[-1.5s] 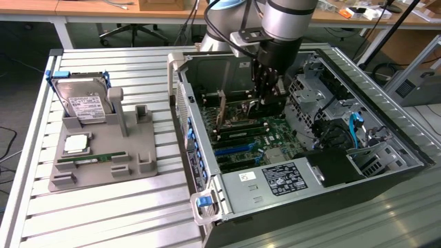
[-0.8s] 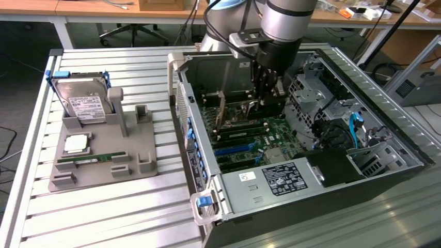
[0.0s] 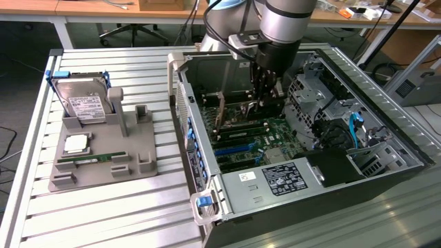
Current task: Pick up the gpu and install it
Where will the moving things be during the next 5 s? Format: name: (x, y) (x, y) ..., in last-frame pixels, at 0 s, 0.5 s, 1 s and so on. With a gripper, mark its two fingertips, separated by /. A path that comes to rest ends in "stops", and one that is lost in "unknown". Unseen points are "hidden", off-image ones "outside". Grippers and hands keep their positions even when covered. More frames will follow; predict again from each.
black graphics card with metal bracket: (250, 114) (250, 114) (250, 115) (249, 116) (248, 116) (247, 117) (246, 118) (246, 121) (246, 123) (245, 125) (244, 126)
gripper: (257, 101)/(259, 107) (256, 102)/(259, 107) (256, 102)/(259, 108) (256, 103)/(258, 108) (255, 104)/(258, 109) (253, 104)/(256, 110) (251, 105)/(254, 110) (252, 108)/(255, 114) (252, 110)/(255, 116) (252, 113)/(255, 118) (251, 114)/(254, 120)

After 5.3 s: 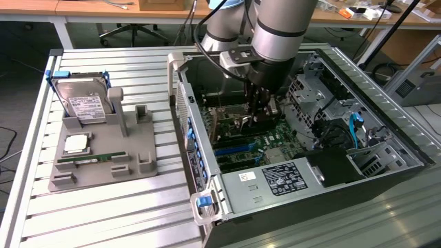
gripper: (251, 116)/(254, 121) (250, 118)/(253, 123) (248, 118)/(251, 124) (248, 119)/(250, 124) (248, 120)/(251, 126) (248, 121)/(251, 127) (247, 122)/(250, 128) (246, 123)/(249, 129) stops

